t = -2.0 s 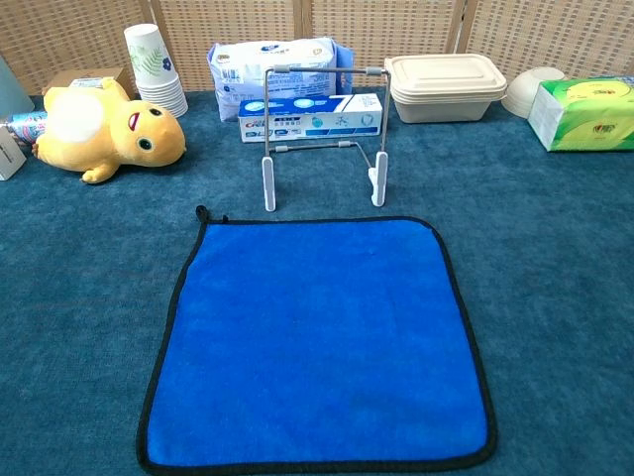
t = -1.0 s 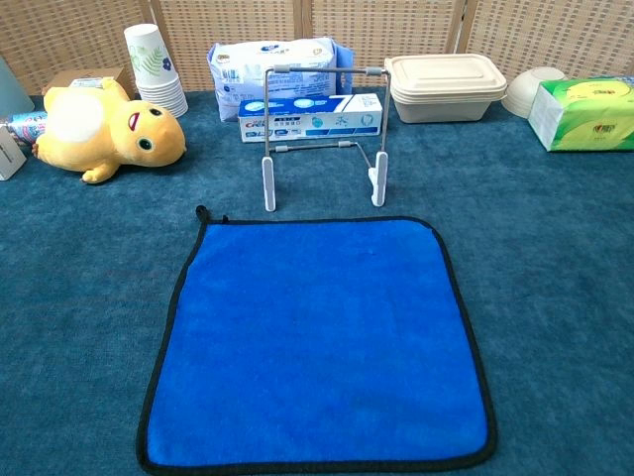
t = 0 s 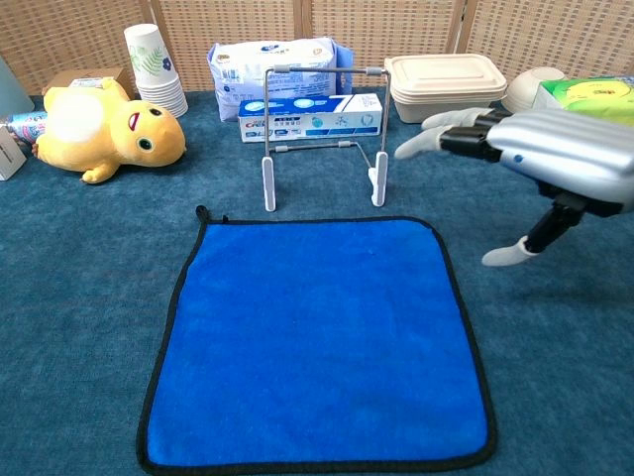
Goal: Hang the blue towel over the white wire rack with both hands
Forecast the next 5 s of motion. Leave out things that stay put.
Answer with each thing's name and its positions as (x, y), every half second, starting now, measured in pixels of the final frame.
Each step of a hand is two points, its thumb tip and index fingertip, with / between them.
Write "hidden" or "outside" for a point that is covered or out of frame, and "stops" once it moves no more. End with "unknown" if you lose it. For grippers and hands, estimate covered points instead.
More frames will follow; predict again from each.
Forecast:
blue towel with black trim: (317, 341) (317, 341) (317, 341) (317, 341) (316, 341) (314, 341) (310, 341) (305, 340) (302, 340) stops
right robot hand: (485, 261)/(397, 155) (461, 292)/(369, 201) (462, 311)/(367, 228) (469, 313)/(376, 234) (465, 315)/(370, 238) (451, 316)/(355, 240) (428, 310)/(333, 238) (404, 298)/(330, 246) (391, 288)/(356, 277) (384, 283)/(362, 280) (383, 281)/(361, 278)

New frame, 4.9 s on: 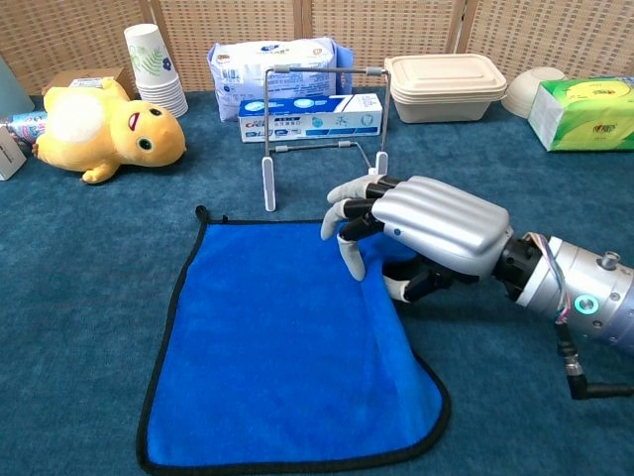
blue towel with black trim: (298, 339) (299, 339) (299, 339) (300, 339) (300, 339) (300, 339) (301, 339) (301, 339) (303, 339) (306, 338) (312, 337)
left robot hand: outside (30, 292)/(91, 220) (89, 311)/(149, 245) (124, 321)/(185, 258) (141, 322)/(202, 261) (154, 323)/(214, 263) (167, 324)/(226, 266) (169, 323)/(226, 265) (181, 320)/(239, 263) (199, 310)/(252, 260) (217, 296)/(262, 263)
right robot hand: (381, 281)/(360, 278) (387, 283)/(364, 279) (385, 286)/(362, 282) (387, 287)/(364, 283) (389, 286)/(367, 282) (392, 285)/(370, 281) (395, 284)/(374, 280) (398, 284)/(376, 280) (402, 283)/(380, 279) (405, 281)/(383, 276) (408, 278)/(386, 272)

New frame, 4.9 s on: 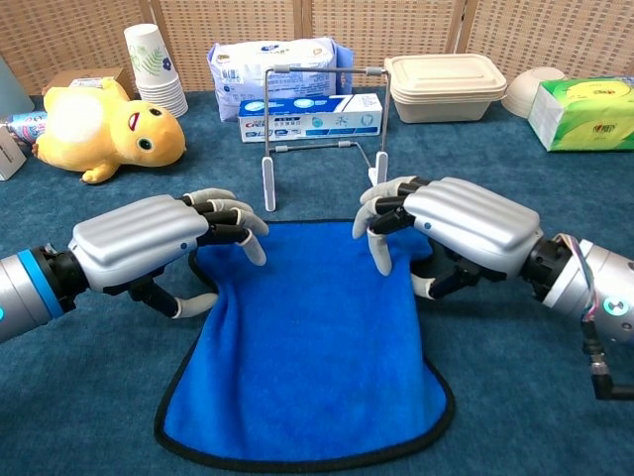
blue towel with black trim: (311, 337) (314, 336) (314, 336) (313, 336) (314, 335) (316, 333) (316, 332) (311, 328) (307, 297) (304, 220) (294, 130)
left robot hand: (216, 297)/(262, 263) (223, 288)/(263, 264) (224, 287)/(261, 266) (218, 291)/(268, 245) (222, 295)/(271, 256) (224, 288)/(268, 267) (222, 279)/(249, 279) (214, 267)/(231, 275) (194, 232)/(215, 238) (159, 157)/(189, 161) outside
right robot hand: (408, 279)/(386, 273) (409, 275)/(386, 270) (411, 273)/(388, 268) (410, 272)/(388, 266) (412, 268)/(389, 262) (414, 264)/(392, 258) (413, 266)/(390, 260) (408, 258)/(385, 251) (408, 215)/(382, 203) (422, 131)/(394, 111) outside

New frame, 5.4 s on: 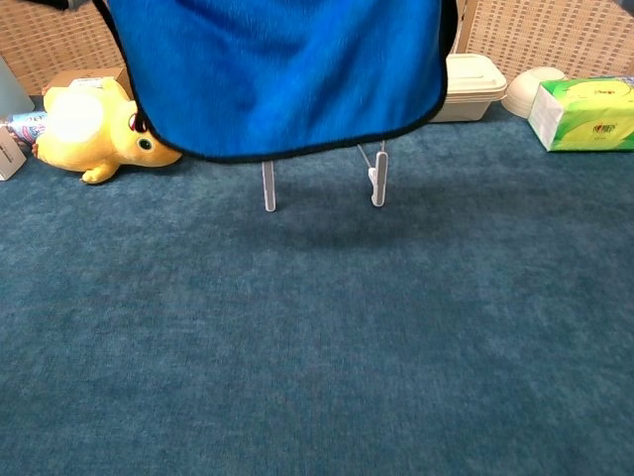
blue towel with black trim: (282, 61) (289, 34) (297, 20) (301, 23) (315, 53) (316, 64) (310, 66) (308, 68) (313, 69) (319, 69) (325, 71)
left robot hand: outside outside outside outside (202, 0)/(227, 0) (207, 2)/(230, 0) (200, 5)/(223, 0) (196, 7)/(219, 0) (201, 7)/(224, 0) (208, 7)/(231, 0) (213, 10)/(237, 1)

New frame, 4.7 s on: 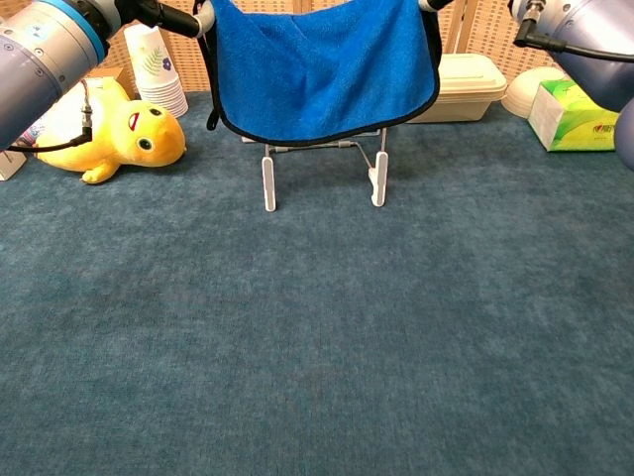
blue towel with black trim: (323, 69) (326, 72) (328, 78) (321, 94) (313, 100) (301, 114) (301, 124) (310, 125) stops
left robot hand: (212, 8)/(235, 0) (214, 12)/(237, 1) (216, 20)/(230, 7) (204, 33)/(212, 2) (190, 41)/(196, 0) (180, 55)/(193, 0) (170, 77)/(197, 10) (155, 80)/(185, 3) (99, 43)/(125, 0) outside outside
right robot hand: (419, 0)/(397, 0) (423, 3)/(401, 0) (428, 10)/(405, 0) (432, 41)/(411, 10) (435, 58)/(414, 20) (440, 68)/(417, 23) (450, 67)/(424, 19) (464, 60)/(438, 9) (494, 38)/(468, 1) (595, 41)/(570, 0) outside

